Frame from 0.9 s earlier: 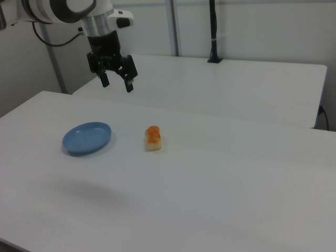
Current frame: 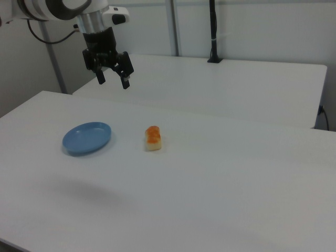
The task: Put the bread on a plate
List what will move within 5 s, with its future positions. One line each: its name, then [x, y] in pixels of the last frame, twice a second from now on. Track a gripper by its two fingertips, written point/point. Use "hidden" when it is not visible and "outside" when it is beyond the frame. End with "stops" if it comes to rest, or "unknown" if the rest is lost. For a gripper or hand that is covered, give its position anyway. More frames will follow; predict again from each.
orange-topped bread roll: [153, 138] [153, 138] [153, 138] [153, 138] [153, 138] [153, 138] [153, 138] [153, 138] [153, 138] [152, 135] [133, 123]
gripper: [127, 87]/[105, 83] [122, 91]/[100, 88] [123, 94]/[101, 90] [123, 94]/[101, 91] [144, 103]/[122, 102] [164, 111]/[141, 114] [162, 125]/[140, 129] [163, 134]/[141, 137] [164, 139]/[144, 142] [161, 141]/[150, 142] [146, 123]/[136, 125]

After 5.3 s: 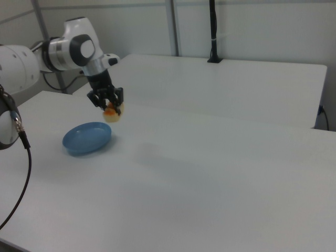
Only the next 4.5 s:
orange-topped bread roll: [113, 111] [102, 118] [90, 124] [81, 130] [83, 134] [86, 137] stops
gripper: [120, 115]/[110, 115] [83, 117]/[74, 117] [79, 129]/[72, 128] [86, 137]/[80, 135] [91, 136]/[81, 132] [97, 107]/[87, 104] [106, 78]/[87, 76] [116, 82]/[96, 77] [118, 85]/[100, 79] [116, 85]/[99, 79]

